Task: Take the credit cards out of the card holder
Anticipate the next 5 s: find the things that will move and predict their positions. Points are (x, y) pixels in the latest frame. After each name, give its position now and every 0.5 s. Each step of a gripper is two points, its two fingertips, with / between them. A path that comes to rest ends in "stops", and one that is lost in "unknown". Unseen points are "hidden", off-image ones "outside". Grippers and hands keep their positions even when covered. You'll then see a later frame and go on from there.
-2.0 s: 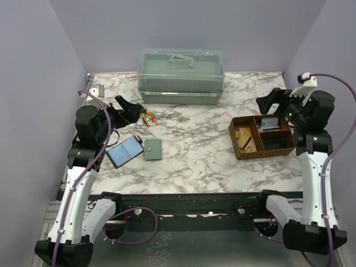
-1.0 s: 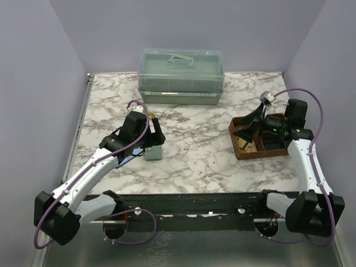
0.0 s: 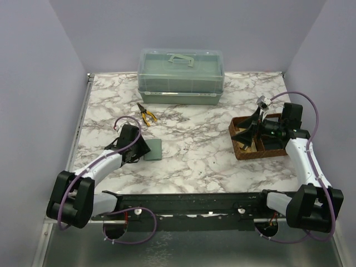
green card holder: (153, 150) (155, 149) (157, 148) (169, 149) (189, 144) (199, 135) (204, 134) (206, 132) (206, 129) (207, 129) (209, 131)
left gripper: (146, 144)/(150, 150) (151, 148)/(154, 152) (152, 154)/(154, 155) (167, 149)/(168, 151) (187, 145)/(188, 147) (198, 137)/(198, 140) (203, 138)/(203, 140) (202, 139)/(202, 142) (196, 135)/(202, 141) (184, 118)/(200, 134) (202, 117)/(210, 134)
right gripper: (237, 125)/(231, 138) (237, 126)/(231, 138) (237, 126)/(231, 139) (220, 136)/(219, 145) (206, 149)/(204, 151) (203, 144)/(202, 147) (206, 139)/(205, 141) (209, 136)/(208, 137) (209, 132)/(209, 134) (211, 132)/(210, 135) (212, 134)/(211, 136)

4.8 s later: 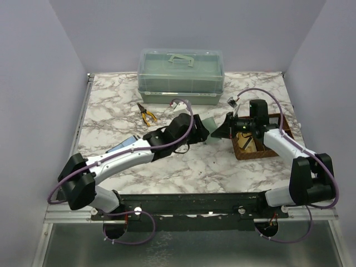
green card holder: (209, 131) (210, 131) (210, 132) (210, 132) (209, 133) (207, 135) (206, 140) stops
left gripper: (198, 115)/(209, 133) (209, 121)/(213, 134) (216, 127)/(216, 134) (216, 131)/(216, 135) (204, 136)/(205, 138) (185, 132)/(194, 144) (186, 138)/(196, 148) (195, 145)/(199, 149) (199, 147)/(200, 149) (201, 147)/(202, 149) (201, 143)/(201, 145)
right gripper: (211, 134)/(211, 136) (212, 134)/(211, 136) (212, 135)/(211, 137) (212, 135)/(211, 137) (212, 136)/(211, 138) (211, 139)/(211, 140) (211, 144)/(211, 146) (212, 146)/(211, 148) (212, 146)/(211, 148) (213, 146)/(212, 148) (216, 137)/(215, 145)

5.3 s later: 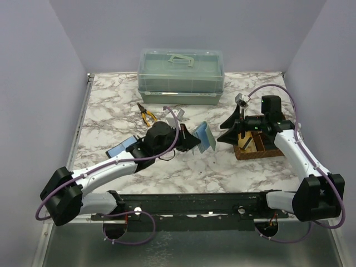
gold credit card: hidden hidden hidden hidden (201, 136) (200, 141) (204, 144) (205, 143) stops
right gripper: (220, 127)/(217, 140) (220, 128)/(215, 142) (217, 130)/(208, 145) (217, 129)/(210, 142) (219, 128)/(216, 134) (217, 131)/(214, 136) (211, 137)/(210, 143) (210, 138)/(210, 143) (210, 139)/(210, 142) stops

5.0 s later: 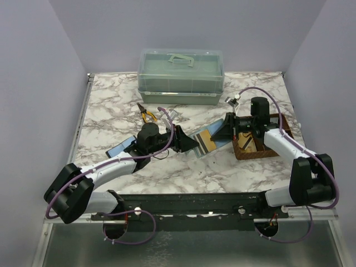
green card holder: (209, 139) (206, 142) (196, 150) (190, 155) (190, 158) (191, 159) (191, 159) (192, 160) (195, 160) stops
gold credit card: (206, 141) (206, 143) (205, 146) (207, 144) (237, 127) (245, 132) (243, 134) stops
black credit card: hidden hidden (191, 154) (187, 158) (186, 161) (187, 161) (187, 162) (189, 162) hidden hidden hidden
left gripper: (199, 143)/(199, 145) (194, 146)/(195, 148) (184, 152)/(184, 154) (177, 157)/(178, 158) (176, 160)/(176, 162) stops
right gripper: (211, 138)/(210, 140) (210, 140)/(209, 141) (209, 141)/(209, 143) (210, 139)/(210, 141) (240, 124)/(239, 126) (249, 129)/(248, 131) (244, 125)/(249, 130) (200, 153)/(204, 172) (191, 161)/(193, 176) (190, 162)/(191, 175) (190, 164)/(191, 173)

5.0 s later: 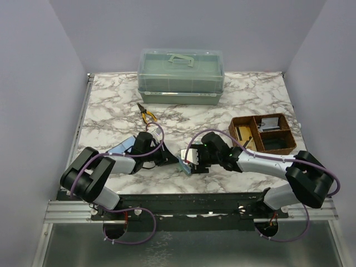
green card holder: (195, 159) (194, 159) (193, 159) (192, 158) (191, 157) (190, 155) (192, 156) (196, 158) (201, 151) (202, 149) (203, 148)
black credit card: hidden (187, 163) hidden hidden hidden hidden (193, 148) (197, 153) (204, 148) (206, 147) (207, 146)
left gripper: (179, 160)/(179, 162) (179, 161)/(179, 162) (179, 161)/(179, 162) (179, 161)/(179, 162) (179, 161)/(179, 162) (179, 161)/(179, 162) (179, 161)/(179, 163) (176, 157)/(179, 161) (160, 131)/(182, 148) (171, 129)/(195, 146) (180, 130)/(202, 143)
right gripper: (190, 164)/(191, 173) (191, 163)/(194, 171) (193, 161)/(194, 168) (193, 157)/(195, 161) (194, 153)/(196, 158) (195, 149)/(198, 156) (198, 147)/(199, 153) (196, 148)/(195, 151) (203, 142)/(202, 144) (204, 140)/(204, 142) (205, 139)/(204, 141)

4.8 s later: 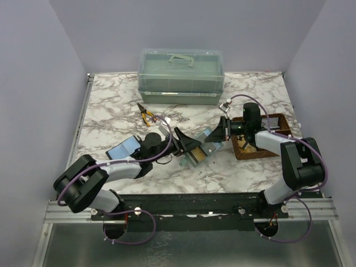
green card holder: (203, 148) (203, 147) (199, 150) (198, 152) (196, 153) (197, 152) (201, 154) stops
black credit card: (207, 146) (207, 145) (204, 148) (203, 151) (200, 153) (192, 152) (186, 152) (185, 153) (186, 151) (193, 150) (198, 150)
left gripper: (176, 127)/(201, 144) (188, 134)/(203, 143) (197, 143)/(201, 146) (198, 148)/(200, 149) (196, 151)/(197, 152) (187, 150)/(188, 152) (180, 150)/(181, 151) (179, 150)/(180, 152) (181, 149)/(181, 150) (189, 147)/(189, 148) (194, 147)/(195, 148)
right gripper: (205, 139)/(204, 141) (205, 139)/(205, 141) (205, 140)/(204, 142) (203, 144)/(202, 146) (201, 147)/(201, 149) (201, 147)/(201, 149) (202, 146)/(202, 149) (205, 142)/(204, 146) (205, 139)/(204, 145) (203, 142)/(201, 148) (202, 145)/(201, 148)

